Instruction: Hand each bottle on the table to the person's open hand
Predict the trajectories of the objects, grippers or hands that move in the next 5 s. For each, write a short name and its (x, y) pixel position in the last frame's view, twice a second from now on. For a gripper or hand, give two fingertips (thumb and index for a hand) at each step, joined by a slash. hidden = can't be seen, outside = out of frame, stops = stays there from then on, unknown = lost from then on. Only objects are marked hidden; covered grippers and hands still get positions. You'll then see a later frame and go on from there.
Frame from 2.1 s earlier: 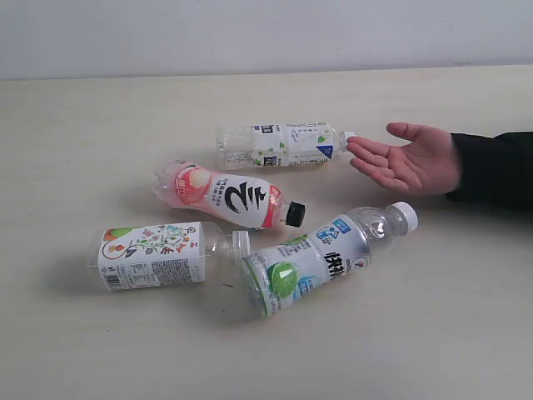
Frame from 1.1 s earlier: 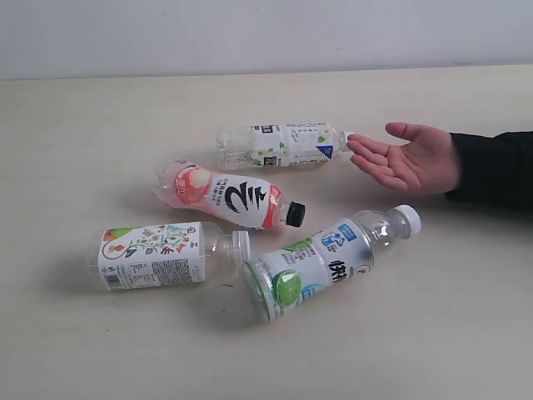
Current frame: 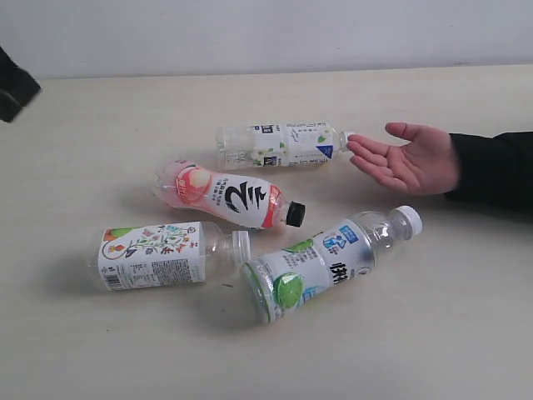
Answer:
clear bottle with floral label: (166, 256) (166, 256) (166, 256) (166, 256) (166, 256) (164, 252) (155, 234) (145, 216) (196, 171) (324, 121) (406, 99)
robot's left gripper: (24, 105)/(25, 105) (129, 176)/(122, 226) (162, 195)/(152, 263) (163, 208)/(157, 276) (165, 233)/(163, 297) (165, 241)/(163, 287) (161, 244)/(159, 290) (141, 217)/(148, 265) (160, 180)/(207, 204) (320, 150)/(387, 156) (403, 133)/(467, 122)

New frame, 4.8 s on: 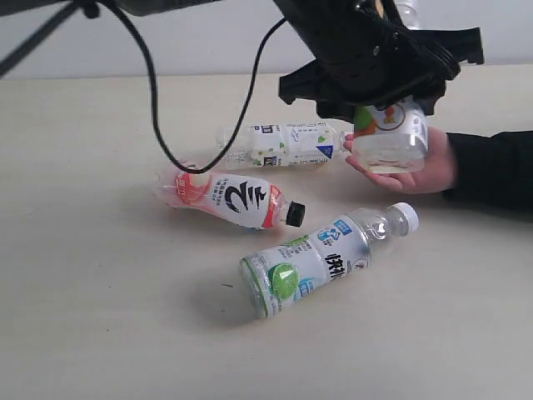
clear bottle with floral label: (391, 92) (429, 111) (421, 136) (419, 143) (415, 147) (415, 142) hidden hidden hidden hidden hidden
person's hand: (382, 127)/(345, 137) (385, 127)/(349, 137) (387, 127)/(350, 140) (389, 127)/(353, 143) (397, 123)/(357, 147) (405, 116)/(363, 144) outside outside outside outside (413, 80)/(389, 75)
robot's left gripper: (384, 123)/(452, 115) (434, 144)/(492, 120) (424, 167)/(474, 142) (423, 175)/(473, 151) (413, 180)/(485, 151) (412, 173)/(487, 144) (403, 140)/(449, 128) (350, 143)/(351, 143) (268, 154)/(269, 154) (224, 175)/(225, 175) (236, 190)/(237, 190)

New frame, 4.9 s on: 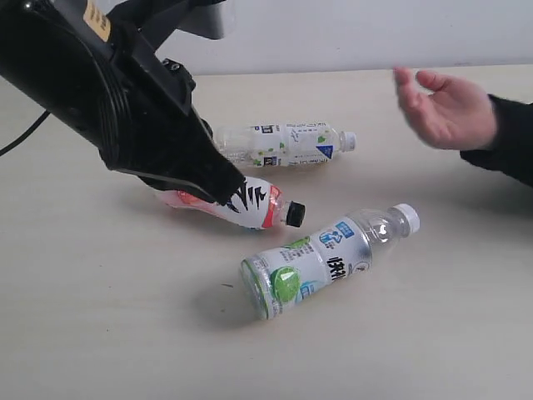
clear bottle with lime label: (326, 259) (326, 259) (326, 259) (326, 259) (326, 259) (326, 259) (326, 259) (326, 259) (340, 255) (377, 196) (412, 109)
person's hand: (417, 75)/(396, 68) (398, 98)/(363, 102) (386, 113)/(344, 122) (385, 113)/(346, 121) (384, 114)/(348, 121) (384, 115)/(347, 121) (383, 115)/(347, 122) (383, 115)/(347, 123) (382, 116)/(345, 125) (383, 116)/(345, 127) (385, 120)/(347, 130)
robot's left gripper: (229, 194)/(230, 195) (246, 188)/(247, 188) (243, 194)/(243, 195) (281, 226)/(281, 227) (298, 224)/(340, 287) (299, 238)/(331, 302) (299, 244)/(328, 307) (293, 256)/(319, 318) (290, 270)/(311, 319) (348, 234)/(399, 272) (415, 165)/(489, 164)

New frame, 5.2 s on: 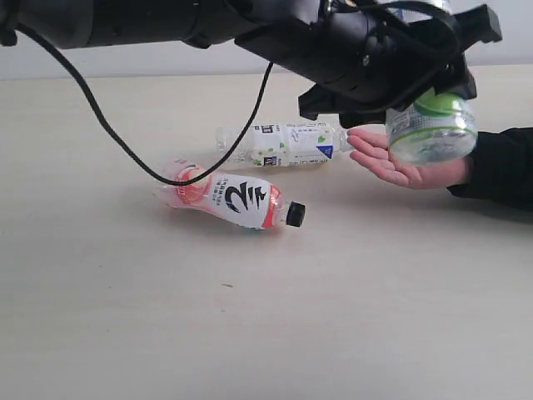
clear bottle with lime label: (425, 75) (444, 114) (414, 140) (412, 145) (421, 143) (433, 138) hidden hidden hidden hidden hidden
person's hand: (386, 122)/(347, 132) (388, 124)/(348, 136) (396, 123)/(353, 143) (402, 120)/(358, 146) (416, 112)/(373, 143) (429, 108)/(389, 138) outside outside outside (398, 100)/(367, 107) (385, 112)/(343, 121)
robot's left gripper: (430, 127)/(507, 106) (458, 161)/(519, 127) (428, 185)/(480, 157) (423, 189)/(474, 162) (422, 196)/(486, 170) (430, 172)/(505, 151) (340, 177)/(401, 200) (301, 188)/(302, 189) (231, 198)/(232, 198) (206, 170)/(207, 170) (166, 169)/(166, 169)

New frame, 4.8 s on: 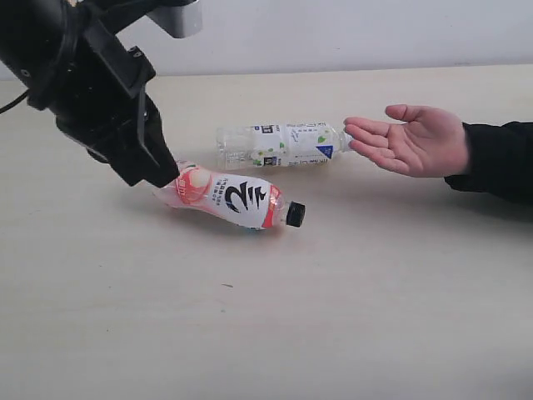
person's hand: (386, 110)/(344, 121) (384, 114)/(341, 122) (384, 113)/(340, 121) (382, 117)/(341, 121) stops
robot's left gripper: (180, 179)/(180, 179) (154, 173)/(154, 173) (178, 130)/(178, 130) (203, 177)/(203, 178) (206, 182)/(206, 182) (199, 165)/(192, 188) (227, 129)/(215, 192) (236, 154)/(218, 212) (239, 162)/(222, 219) (239, 172)/(223, 227) (237, 183)/(227, 217)

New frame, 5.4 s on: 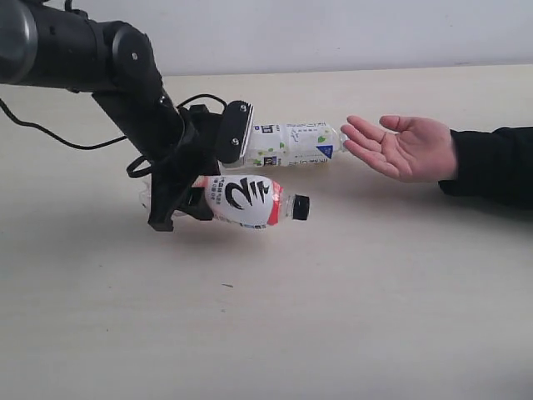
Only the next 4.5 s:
pink bottle with black cap: (223, 199) (229, 154) (333, 79) (367, 88) (396, 96) (409, 97) (419, 113) (421, 142) (415, 155) (422, 151)
person's hand: (380, 120)/(347, 118) (380, 118)/(346, 118) (381, 121)/(347, 119) (382, 121)/(344, 128) (384, 122)/(341, 136) (386, 123)/(341, 138) (389, 124)/(341, 142) (393, 126)/(343, 147) (397, 127)/(348, 151) (408, 121)/(364, 141)
robot's left gripper: (230, 185)/(219, 220) (230, 150)/(235, 188) (332, 105)/(379, 98) (406, 105)/(449, 76) (407, 121)/(450, 94) (415, 129)/(459, 105) (449, 118)/(495, 88) (429, 171)/(467, 145) (415, 188)/(476, 151) (418, 174)/(482, 134)

